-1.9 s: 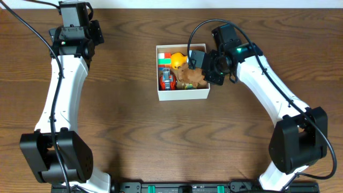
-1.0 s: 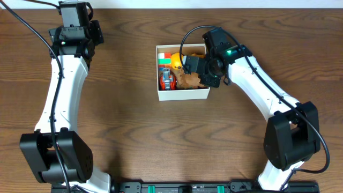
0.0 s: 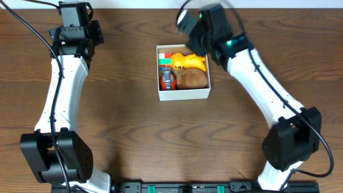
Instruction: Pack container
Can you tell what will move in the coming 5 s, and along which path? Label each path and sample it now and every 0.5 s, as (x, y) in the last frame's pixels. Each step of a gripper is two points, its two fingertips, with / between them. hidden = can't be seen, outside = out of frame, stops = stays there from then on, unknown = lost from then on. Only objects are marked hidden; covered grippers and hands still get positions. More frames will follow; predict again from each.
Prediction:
robot's right gripper: (192, 38)/(204, 23) (229, 20)/(258, 12) (234, 18)/(263, 12) (238, 31)/(267, 23) (233, 34)/(262, 26) (249, 15)/(288, 5) (289, 70)/(339, 66) (273, 99)/(310, 101) (261, 101)/(294, 102) (253, 104)/(285, 103) (251, 105)/(281, 104)

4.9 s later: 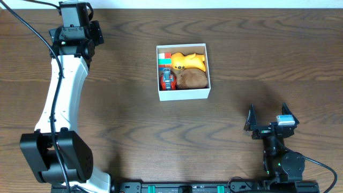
robot's left gripper: (61, 38)/(89, 31) (61, 38)/(89, 31) (61, 38)/(89, 31) (61, 38)/(89, 31) (61, 38)/(89, 31) (62, 40)/(91, 33) (19, 67)/(59, 51) (41, 112)/(76, 98) (67, 110)/(92, 97) (74, 113)/(97, 101) (84, 113)/(106, 103)

